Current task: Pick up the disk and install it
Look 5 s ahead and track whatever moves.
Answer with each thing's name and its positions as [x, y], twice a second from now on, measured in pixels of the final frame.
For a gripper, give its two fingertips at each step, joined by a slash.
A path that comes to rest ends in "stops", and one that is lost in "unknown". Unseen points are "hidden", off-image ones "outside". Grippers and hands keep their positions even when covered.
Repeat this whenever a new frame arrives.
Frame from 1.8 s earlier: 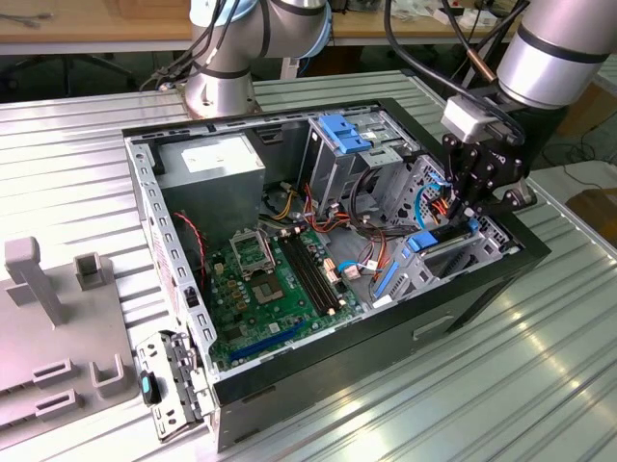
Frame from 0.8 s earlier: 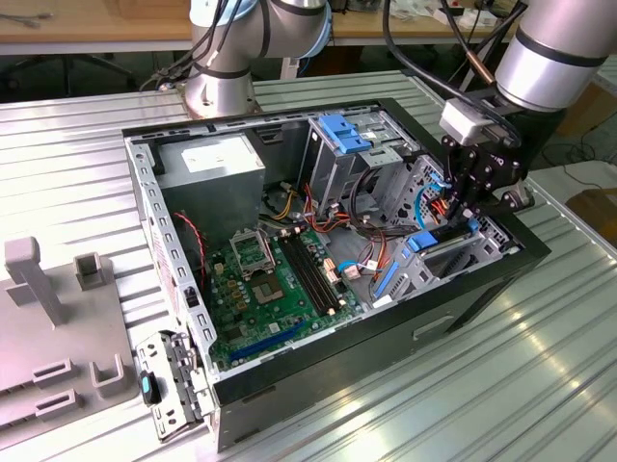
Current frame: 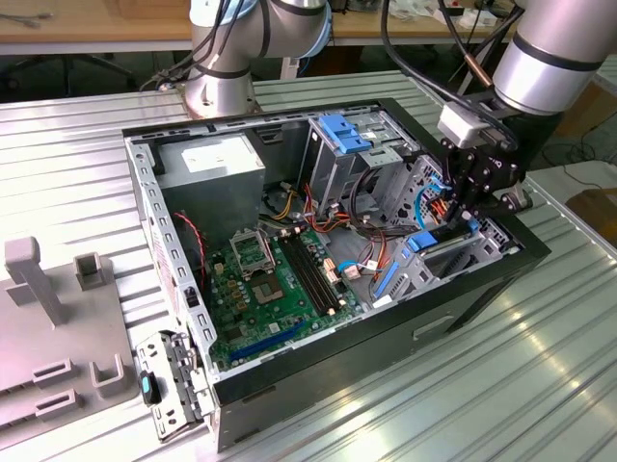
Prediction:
gripper: [453, 218]/[456, 222] [452, 215]/[459, 224] [454, 209]/[464, 220] [458, 213]/[460, 215] [459, 214]/[460, 214] [460, 212]/[461, 213] [464, 206]/[465, 207] [469, 202]/[469, 202] [474, 188]/[474, 189] [465, 179]/[465, 179] [459, 181]/[459, 181]

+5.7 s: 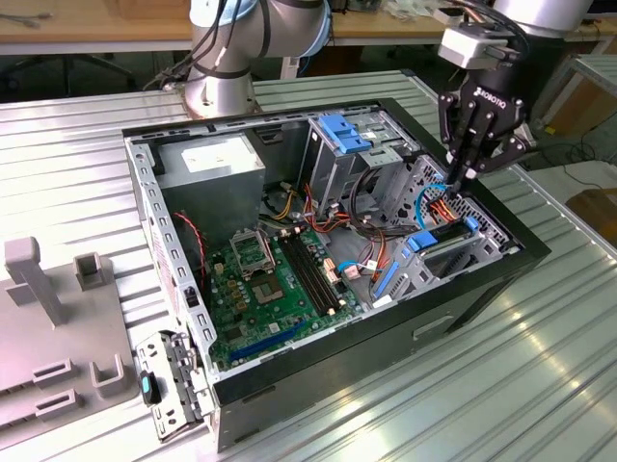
gripper: [455, 181]/[462, 187] [456, 186]/[464, 192] [462, 193]/[470, 198] [461, 193]/[470, 199] [460, 196]/[468, 202] [457, 199]/[466, 205] [458, 204]/[461, 206] [458, 206]/[461, 208] [456, 211]/[459, 213] [450, 208]/[453, 211] [450, 209]/[453, 212]

